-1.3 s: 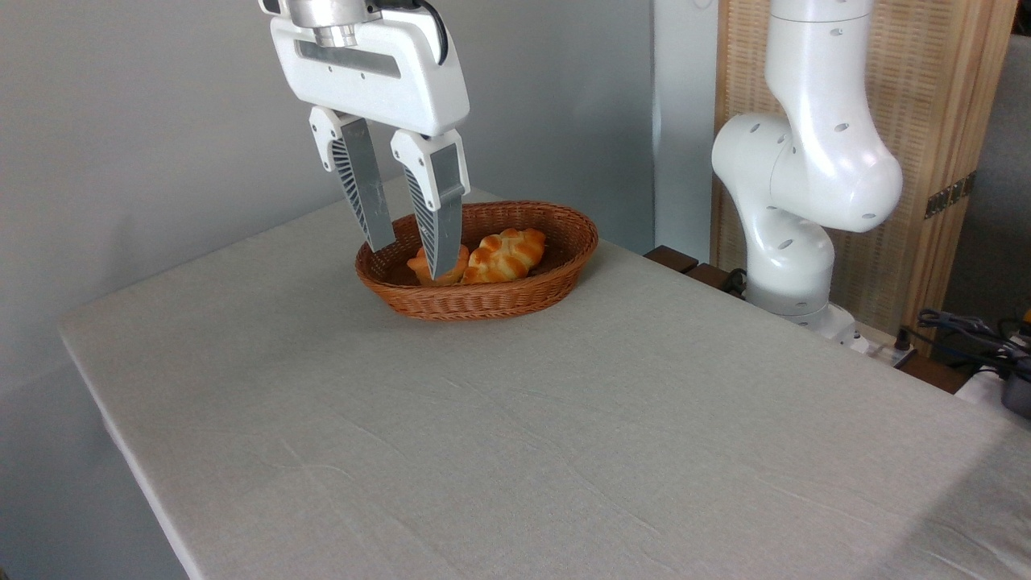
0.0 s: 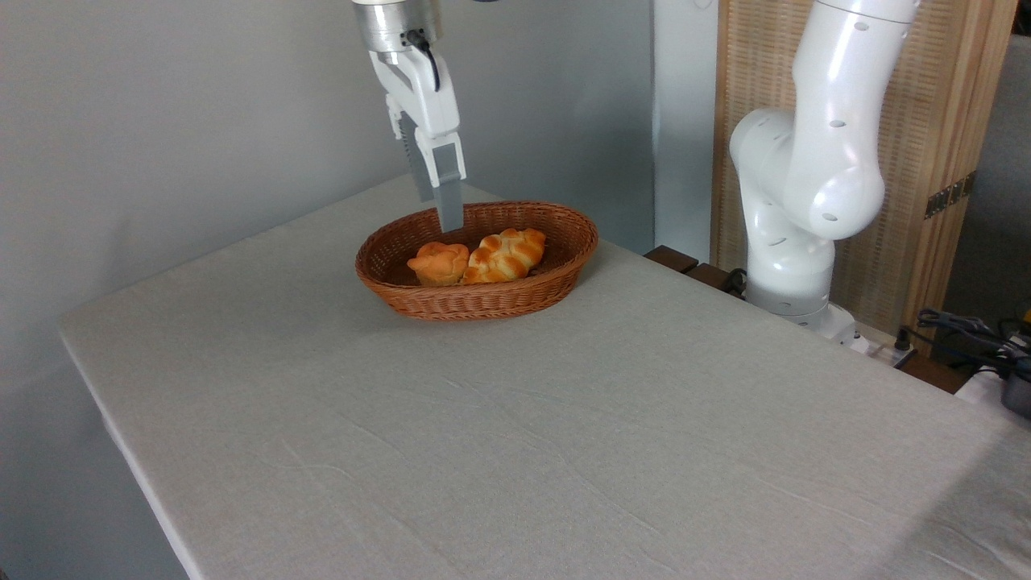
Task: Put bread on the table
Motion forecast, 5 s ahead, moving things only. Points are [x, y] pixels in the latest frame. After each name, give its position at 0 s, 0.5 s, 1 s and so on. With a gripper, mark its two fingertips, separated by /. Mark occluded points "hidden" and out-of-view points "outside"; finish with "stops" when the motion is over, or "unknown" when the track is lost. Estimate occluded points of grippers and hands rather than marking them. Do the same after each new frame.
braided golden bread loaf: [503, 261] [503, 261] [503, 261] [502, 261] [501, 262] [498, 260] [481, 248] [464, 235] [417, 213] [319, 321] [310, 380]
robot gripper: [428, 201]/[453, 230] [455, 215]/[481, 244] [481, 229]/[510, 257] [490, 239]/[513, 261] [493, 248]/[510, 264] [493, 251]/[504, 262] [478, 234]/[488, 244] [462, 217]/[472, 226] [417, 193]/[425, 200] [332, 298]/[332, 306] [321, 349]/[321, 361]

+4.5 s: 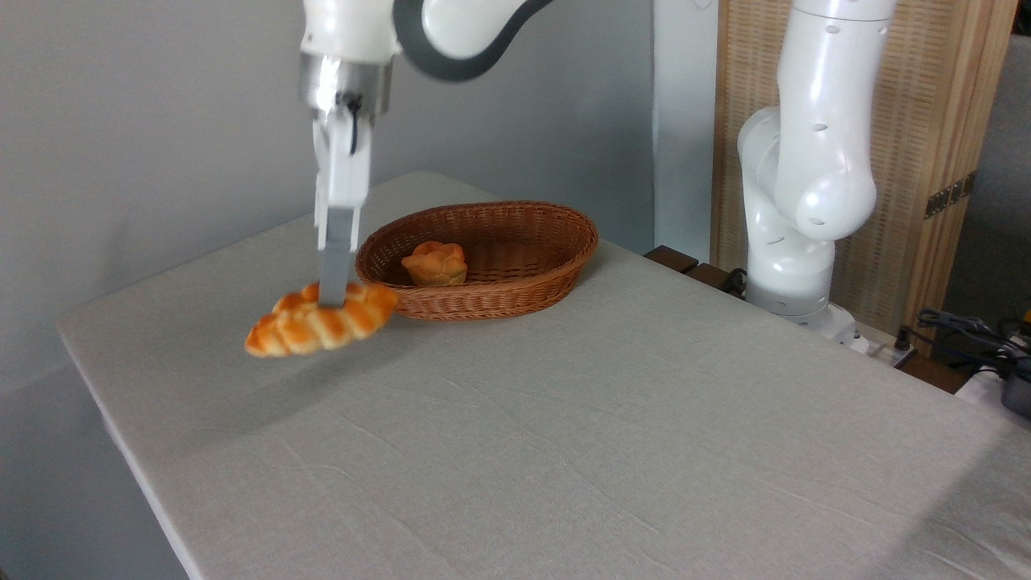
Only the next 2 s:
braided golden bread loaf: [319, 321] [310, 380] [317, 388] stops
robot gripper: [332, 298]/[332, 306] [321, 349]/[321, 361] [298, 337]/[306, 363] [322, 269]/[358, 302] [353, 254]/[404, 285]

